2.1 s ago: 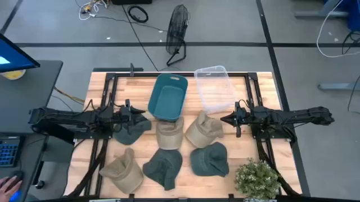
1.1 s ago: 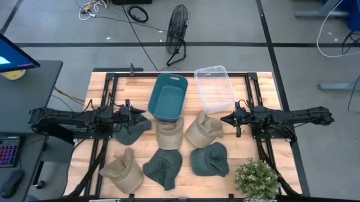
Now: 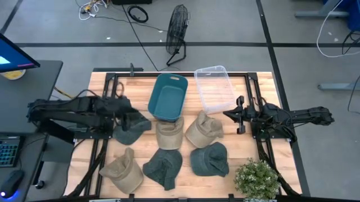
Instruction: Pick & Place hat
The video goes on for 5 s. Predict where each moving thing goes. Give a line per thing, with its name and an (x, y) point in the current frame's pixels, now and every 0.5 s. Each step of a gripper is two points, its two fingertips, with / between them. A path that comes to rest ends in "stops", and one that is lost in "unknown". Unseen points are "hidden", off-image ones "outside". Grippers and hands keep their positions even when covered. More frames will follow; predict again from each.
dark green cap: (131, 129) (131, 129) (131, 129) (131, 129) (134, 129) (142, 117) (153, 99) (165, 90) (170, 93) (169, 96) (169, 98)
robot's left gripper: (139, 112)/(140, 118) (134, 126)/(136, 132) (135, 121)/(138, 129) (135, 126)/(137, 133) (142, 131)/(143, 132) (147, 123)/(148, 124) (160, 94)/(161, 95) (176, 90)/(177, 91) (174, 96)/(175, 97) (171, 94)/(175, 98) (170, 104)/(172, 110)
robot's right gripper: (223, 113)/(223, 112) (223, 117)/(222, 111) (215, 116)/(215, 109) (202, 121)/(203, 114) (201, 122)/(201, 115) (200, 122)/(201, 115) (199, 120)/(199, 113) (199, 121)/(200, 114) (200, 122)/(201, 115) (201, 122)/(201, 115) (204, 138)/(202, 130)

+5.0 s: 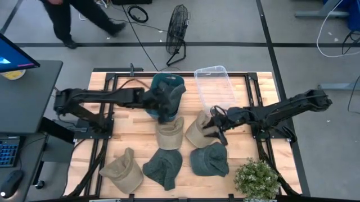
dark green cap: (164, 167) (164, 167) (165, 169) (166, 172) (168, 175) (170, 117) (167, 97) (166, 98) (166, 101) stops
robot's left gripper: (170, 104)/(172, 110) (160, 142)/(159, 149) (166, 157)/(164, 165) (166, 161)/(166, 164) (168, 167)/(168, 167) (170, 111)/(170, 112) (165, 88)/(165, 88) (165, 99)/(165, 99) (161, 98)/(161, 104) (178, 104)/(178, 108) (167, 108)/(167, 108)
robot's right gripper: (204, 138)/(202, 130) (198, 148)/(195, 141) (197, 149)/(195, 142) (198, 149)/(196, 142) (197, 149)/(195, 142) (197, 149)/(195, 142) (197, 149)/(194, 142) (197, 149)/(194, 142) (195, 144)/(194, 136) stops

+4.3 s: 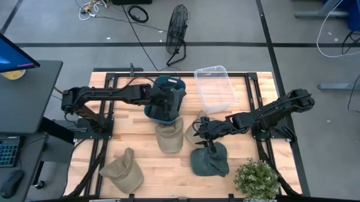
dark green cap: (210, 160) (210, 160) (210, 160) (210, 160) (210, 160) (210, 161) (209, 163) (206, 159) (198, 147) (191, 134) (188, 133)
robot's left gripper: (174, 98)/(174, 105) (173, 109)/(173, 109) (167, 110)/(167, 110) (169, 107)/(169, 107) (167, 100)/(167, 101) (167, 97)/(168, 104) (167, 97)/(168, 104) (172, 118)/(171, 124) (180, 133)/(178, 139) (188, 125)/(187, 132) (189, 131)/(187, 137)
robot's right gripper: (195, 144)/(194, 136) (196, 144)/(194, 136) (196, 144)/(194, 136) (199, 146)/(197, 139) (212, 159)/(212, 152) (210, 162)/(212, 156) (209, 164)/(210, 161) (203, 160)/(203, 160) (193, 135)/(193, 135) stops

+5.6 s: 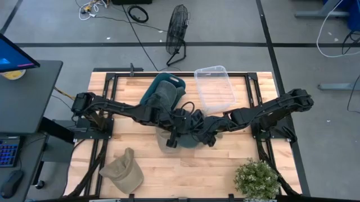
dark green cap: (187, 130) (181, 122) (167, 96) (165, 98) stops
robot's left gripper: (188, 131)/(187, 133) (183, 126)/(183, 126) (166, 101)/(166, 101) (162, 100)/(162, 100) (161, 108)/(161, 108) (160, 106)/(159, 109) (160, 111)/(159, 115) (157, 122)/(156, 126) (163, 124)/(162, 127) (166, 122)/(166, 126) (166, 120)/(166, 127)
robot's right gripper: (190, 131)/(190, 130) (193, 130)/(192, 124) (196, 134)/(195, 127) (196, 135)/(195, 128) (196, 135)/(195, 128) (197, 135)/(195, 128) (199, 135)/(198, 128) (200, 135)/(200, 128) (200, 135)/(201, 128) (202, 138)/(203, 132) (201, 129)/(203, 123)

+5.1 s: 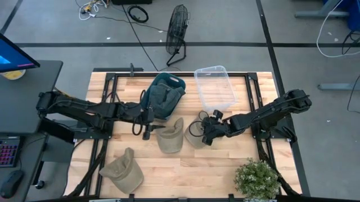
tan cap: (203, 130) (201, 131) (200, 125) (204, 92) (214, 89) (212, 93) stops
robot's right gripper: (201, 129)/(204, 123) (200, 133)/(202, 128) (197, 133)/(197, 133) (208, 92)/(208, 92) (215, 89)/(215, 89) (217, 97)/(217, 97) (215, 91)/(215, 86) (200, 90)/(200, 88) (206, 87)/(206, 87) (198, 91)/(198, 91) (201, 96)/(201, 96)

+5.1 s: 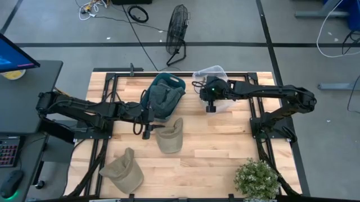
tan cap: (170, 136) (170, 136) (170, 136) (170, 136) (170, 136) (169, 137) (171, 136) (178, 127) (196, 107) (212, 91) (217, 86)
robot's left gripper: (166, 119)/(165, 126) (166, 119)/(165, 126) (166, 119)/(165, 126) (165, 120)/(165, 126) (160, 132)/(159, 139) (157, 141)/(156, 147) stops
robot's right gripper: (201, 95)/(201, 95) (209, 94)/(209, 94) (214, 100)/(214, 100) (207, 96)/(207, 96) (193, 121)/(193, 118) (174, 138)/(173, 129) (175, 134)/(174, 128) (182, 129)/(182, 129) (204, 98)/(204, 98) (222, 84)/(222, 84) (226, 83)/(226, 83)

